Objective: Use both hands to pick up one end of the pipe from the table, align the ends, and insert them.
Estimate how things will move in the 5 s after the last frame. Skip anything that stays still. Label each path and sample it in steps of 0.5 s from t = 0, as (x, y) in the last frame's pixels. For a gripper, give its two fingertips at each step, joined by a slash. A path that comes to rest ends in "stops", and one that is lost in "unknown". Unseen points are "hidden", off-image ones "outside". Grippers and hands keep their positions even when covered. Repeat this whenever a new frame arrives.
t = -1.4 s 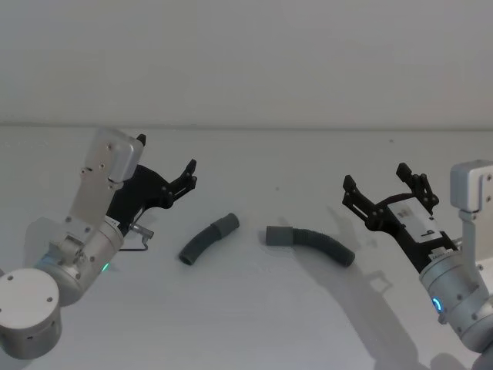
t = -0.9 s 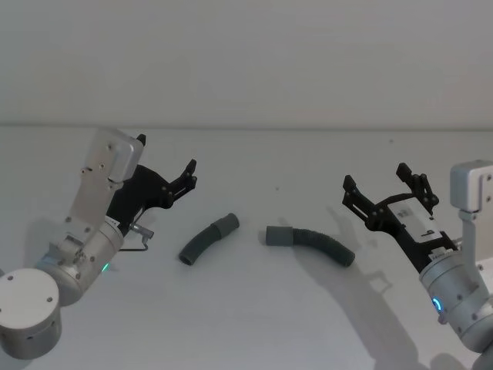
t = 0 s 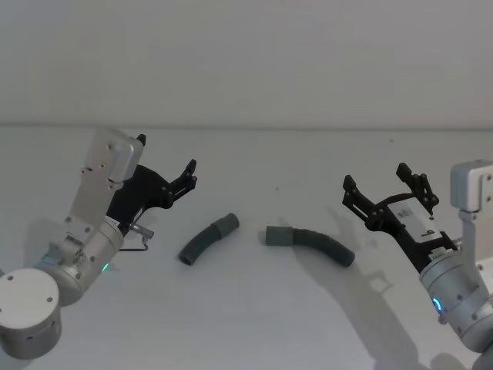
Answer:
robot's left gripper: (144, 136)/(193, 162) (144, 136)/(193, 162) (144, 136)/(193, 162) (146, 136)/(195, 163) (159, 145)/(207, 168) (176, 158)/(220, 182) (180, 167)/(217, 198) (181, 174)/(216, 205) (189, 194)/(226, 224) (180, 206)/(216, 236) (191, 214)/(224, 245)
robot's right gripper: (348, 180)/(399, 167) (348, 180)/(399, 167) (348, 180)/(399, 167) (347, 178)/(398, 165) (332, 177)/(379, 158) (311, 185)/(351, 161) (306, 192)/(343, 167) (304, 199)/(341, 174) (299, 213)/(334, 188) (291, 228)/(326, 201) (291, 229)/(326, 204)

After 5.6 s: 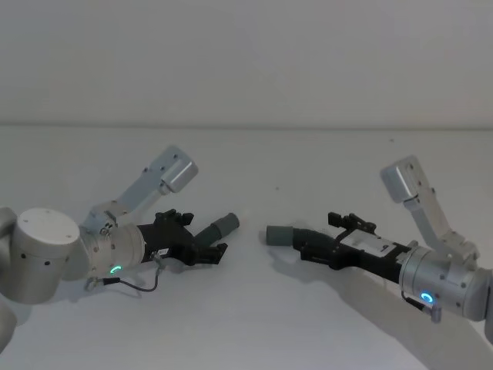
robot's left gripper: (193, 216)/(224, 247) (190, 213)/(222, 243) (189, 211)/(221, 242) (189, 211)/(221, 241) (189, 211)/(221, 242) (189, 211)/(221, 242) (189, 211)/(221, 242) (191, 212)/(222, 243) (195, 215)/(222, 242) (202, 222)/(215, 235) (203, 224)/(213, 233)
robot's right gripper: (295, 242)/(329, 219) (299, 250)/(332, 227) (304, 248)/(338, 225) (306, 250)/(340, 227) (306, 247)/(335, 227) (313, 241)/(327, 231) stops

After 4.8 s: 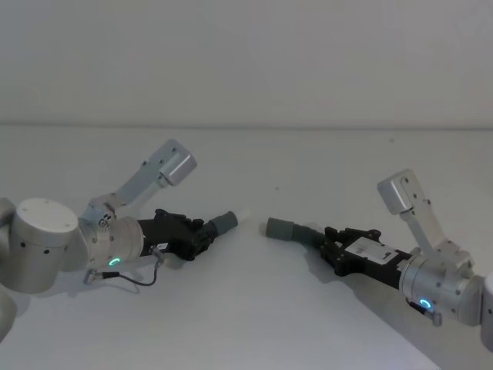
gray corrugated pipe with white connector: (210, 232) (210, 232) (217, 216) (221, 204) (227, 197) (233, 189) (243, 192) (248, 194) stops
gray corrugated pipe with wide socket: (310, 239) (310, 239) (313, 229) (325, 214) (341, 225) (357, 235) (354, 239) (353, 242) stops
robot's left gripper: (203, 224)/(213, 233) (203, 224)/(213, 233) (211, 207)/(220, 217) (216, 196)/(224, 207) (207, 189)/(214, 202) (228, 178)/(233, 192) (242, 180)/(247, 196) (244, 184)/(248, 199) stops
robot's right gripper: (316, 240)/(325, 233) (316, 240)/(325, 233) (318, 228)/(328, 221) (332, 213)/(342, 206) (351, 206)/(362, 198) (343, 196)/(354, 189) (337, 195)/(347, 188) (327, 201)/(352, 185) (333, 220)/(370, 194) (346, 242)/(382, 217) (341, 251)/(375, 228)

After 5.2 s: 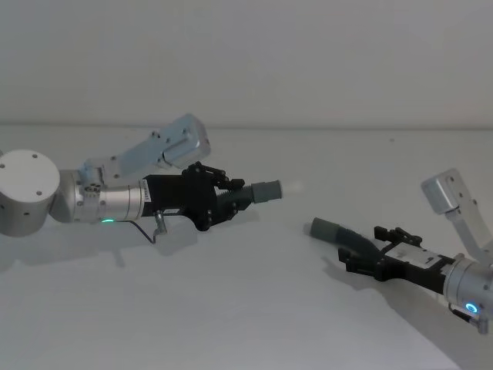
gray corrugated pipe with wide socket: (352, 243) (352, 243) (352, 243) (352, 239) (353, 222) (353, 204) (350, 193) (349, 194) (354, 192) (352, 193) (348, 194)
robot's right gripper: (341, 254)/(375, 232) (341, 252)/(376, 231) (343, 250)/(373, 232) (352, 245)/(365, 237) (354, 243)/(364, 237) (358, 214)/(368, 207) (353, 197)/(363, 187) (351, 202)/(360, 190) (359, 197)/(368, 185) (354, 199)/(363, 187) (351, 200)/(360, 188)

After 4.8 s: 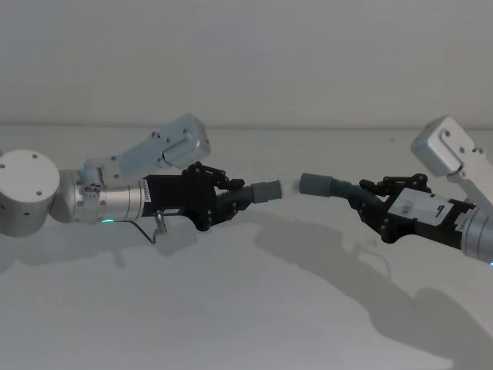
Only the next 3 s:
robot's right gripper: (352, 200)/(361, 188) (349, 203)/(358, 190) (352, 203)/(361, 191) (357, 202)/(366, 190) (356, 202)/(365, 190) (352, 202)/(361, 190) (342, 201)/(351, 189)

